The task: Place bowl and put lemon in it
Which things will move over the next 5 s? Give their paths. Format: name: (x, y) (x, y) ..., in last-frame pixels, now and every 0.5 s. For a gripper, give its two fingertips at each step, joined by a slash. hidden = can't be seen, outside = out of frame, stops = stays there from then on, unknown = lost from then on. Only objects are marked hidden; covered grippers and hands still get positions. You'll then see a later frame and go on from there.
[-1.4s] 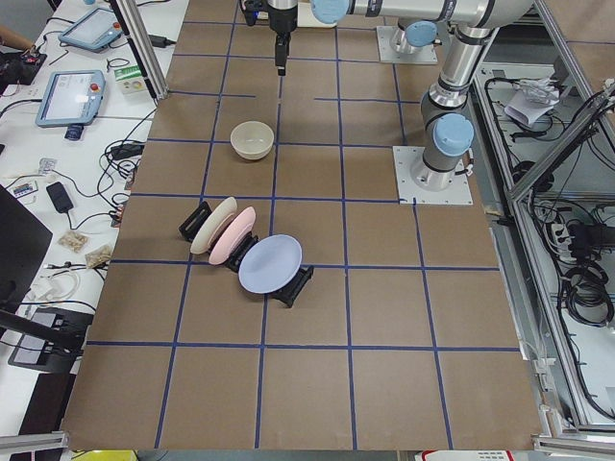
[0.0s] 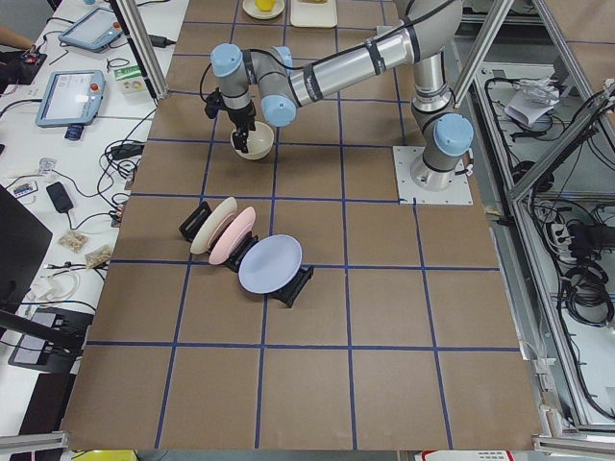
cream bowl: (252, 140) (251, 140) (250, 140) (250, 138) (251, 130) (257, 114) (268, 92) (277, 88) stops
robot's left gripper: (246, 150)/(253, 129) (249, 168)/(251, 147) (249, 169)/(250, 151) (250, 160)/(250, 159) (250, 152)/(250, 152) (254, 129)/(254, 129) (265, 107)/(265, 107) (274, 103)/(274, 103) (271, 109)/(273, 101) (260, 113)/(264, 94) (262, 94)/(266, 76)
robot's right gripper: outside outside outside outside (265, 3)/outside (265, 9)/(264, 0) (267, 11)/(265, 5) (269, 6)/outside (267, 1)/outside (264, 11)/(267, 4) (265, 32)/(269, 24)

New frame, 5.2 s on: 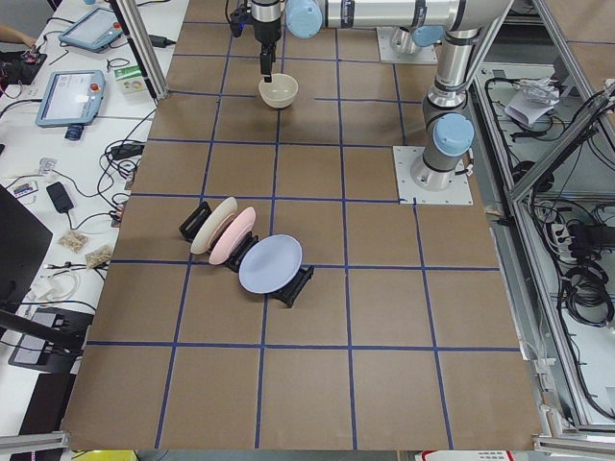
yellow lemon: hidden hidden (277, 76) (278, 84) (279, 92) stops
robot's left gripper: (268, 83)/(271, 65) (276, 85)/(278, 66) (278, 88)/(280, 69) (277, 90)/(278, 71) (277, 89)/(278, 70) (277, 82)/(279, 63) (284, 78)/(285, 59) (284, 82)/(285, 63) (285, 85)/(286, 67) stops
robot's right gripper: (267, 42)/(271, 34) (275, 62)/(279, 54) (276, 87)/(278, 79) (277, 95)/(278, 87) (278, 98)/(279, 88) (274, 88)/(276, 75) (281, 39)/(284, 27) (294, 2)/outside outside stops

